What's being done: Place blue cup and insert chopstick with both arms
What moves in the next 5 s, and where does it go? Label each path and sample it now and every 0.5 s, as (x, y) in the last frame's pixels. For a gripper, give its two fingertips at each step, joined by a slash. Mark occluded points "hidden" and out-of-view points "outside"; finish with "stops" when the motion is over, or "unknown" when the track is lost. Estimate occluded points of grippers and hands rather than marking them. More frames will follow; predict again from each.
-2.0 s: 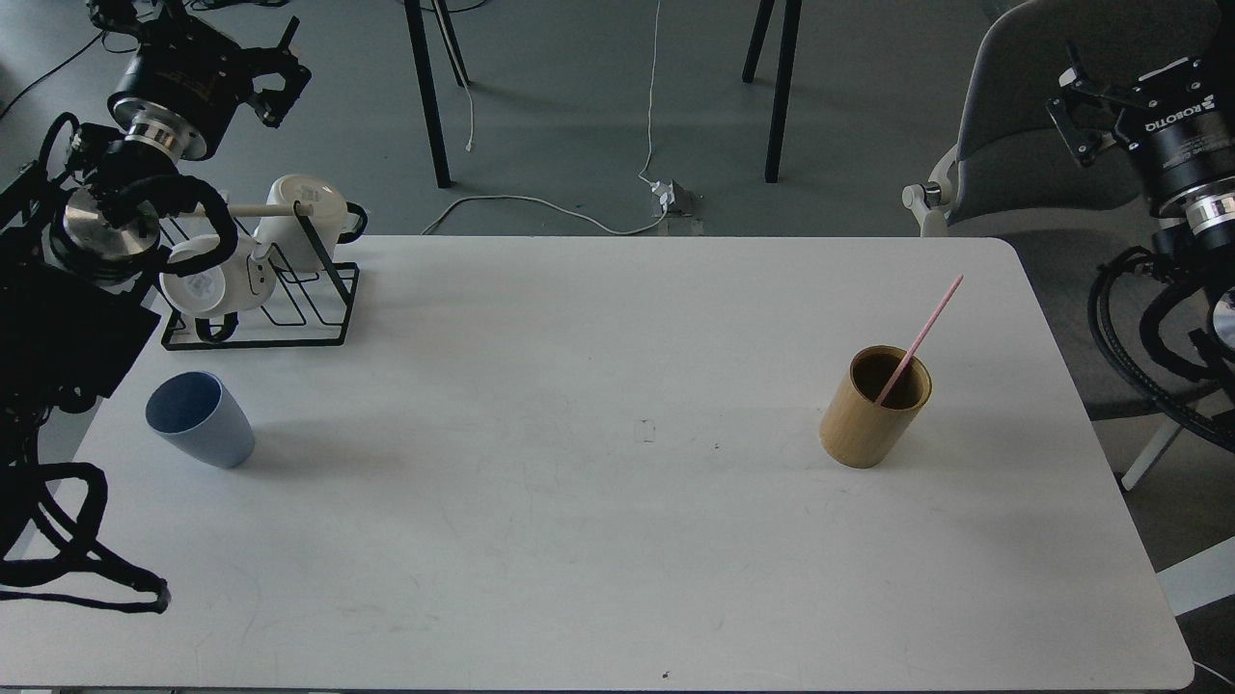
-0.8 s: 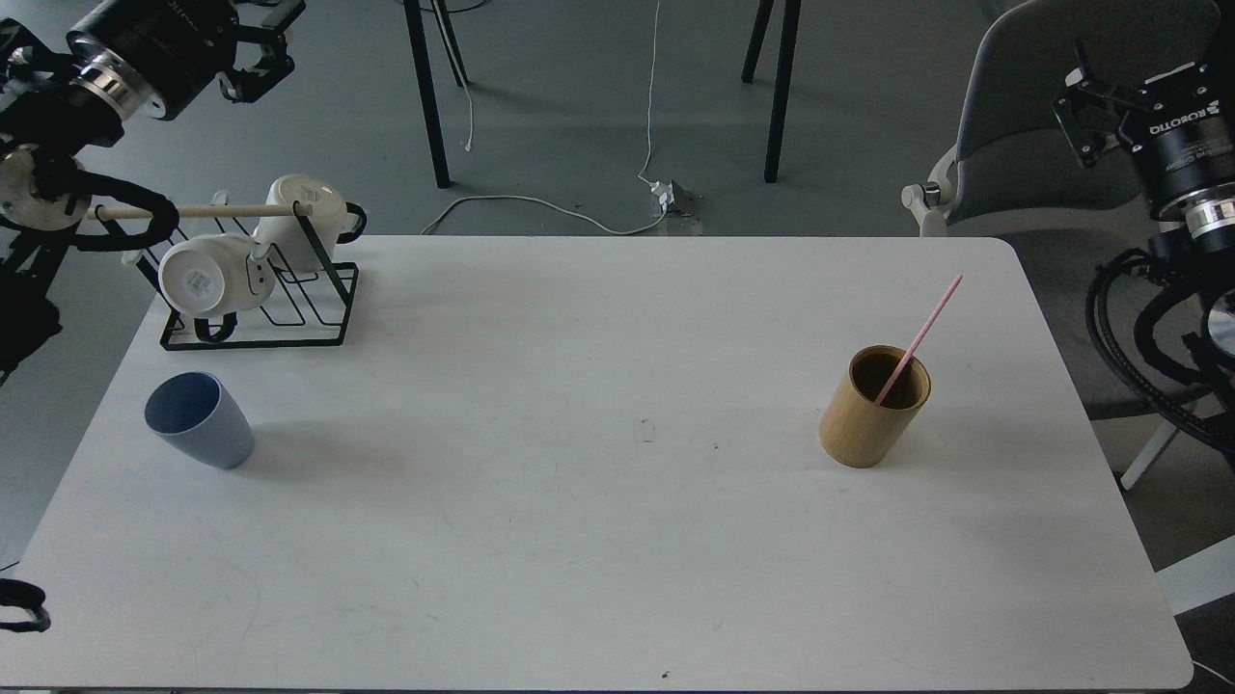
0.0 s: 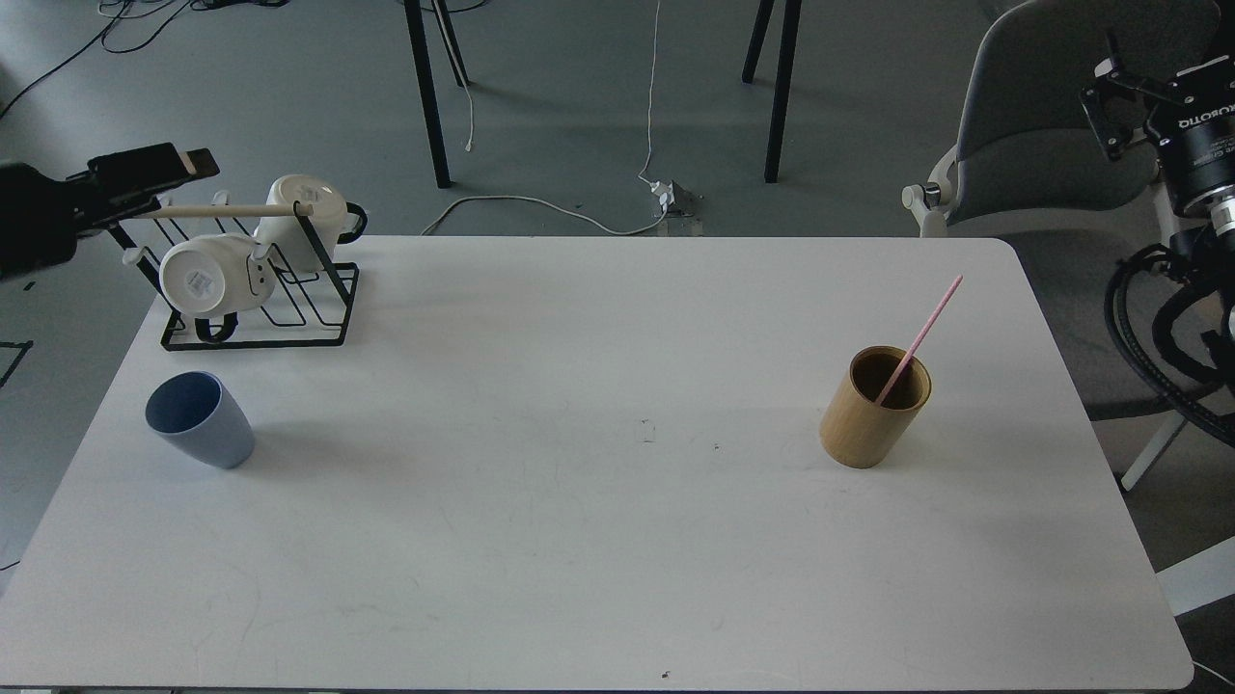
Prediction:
blue cup: (201, 418) (201, 418) (205, 418) (229, 406) (280, 341) (424, 280) (612, 368) (631, 404) (627, 416) stops
robot's left gripper: (176, 230)/(117, 259) (133, 402)/(74, 404) (162, 428)/(125, 430) (161, 424)/(157, 424) (207, 349)/(206, 349) (381, 264)/(380, 263) (581, 349)/(579, 346) (592, 385)/(588, 381) (592, 389)/(581, 379) (631, 348)/(579, 316) (482, 27)/(481, 111)
robot's right gripper: outside/(1086, 26) outside/(1079, 47) (1215, 4)/(1086, 53) (1222, 7)/(1091, 56) outside/(1108, 59) outside/(1142, 45) outside/(1205, 42) outside/(1229, 43) outside/(1230, 52) outside outside

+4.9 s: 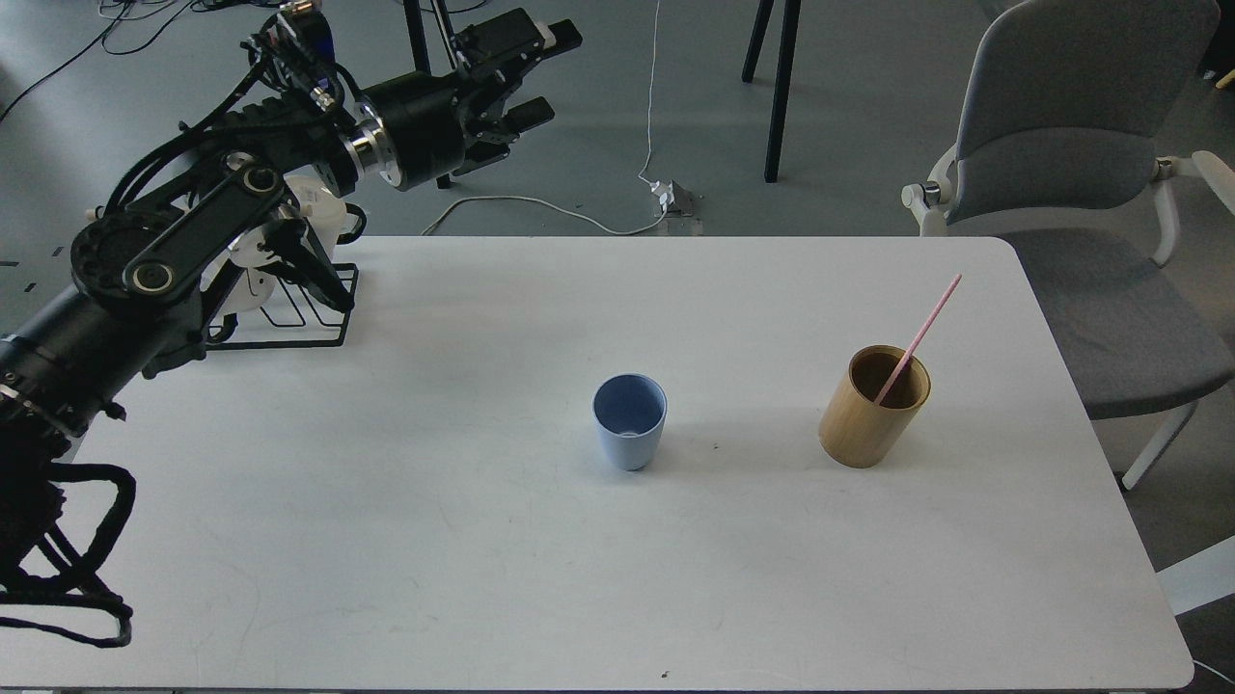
pink chopstick: (909, 357) (909, 357) (909, 357) (909, 357) (904, 354) (934, 269) (799, 176) (674, 270) (645, 324) (640, 360) (628, 370)
robot's left gripper: (522, 49)/(507, 125) outside/(276, 62) (174, 34)/(272, 91) (191, 31)/(288, 88) (187, 36)/(283, 94) (182, 29)/(279, 87) (157, 24)/(257, 84) (157, 5)/(258, 67) stops
robot's right gripper: outside (1096, 50)/(1070, 141) (910, 281)/(965, 293) (885, 317)/(912, 316) (884, 320)/(886, 319) (909, 226)/(912, 226) (769, 109)/(770, 109) (634, 247)/(636, 247) (620, 294)/(624, 293) (610, 318)/(635, 315) (625, 206)/(683, 214)

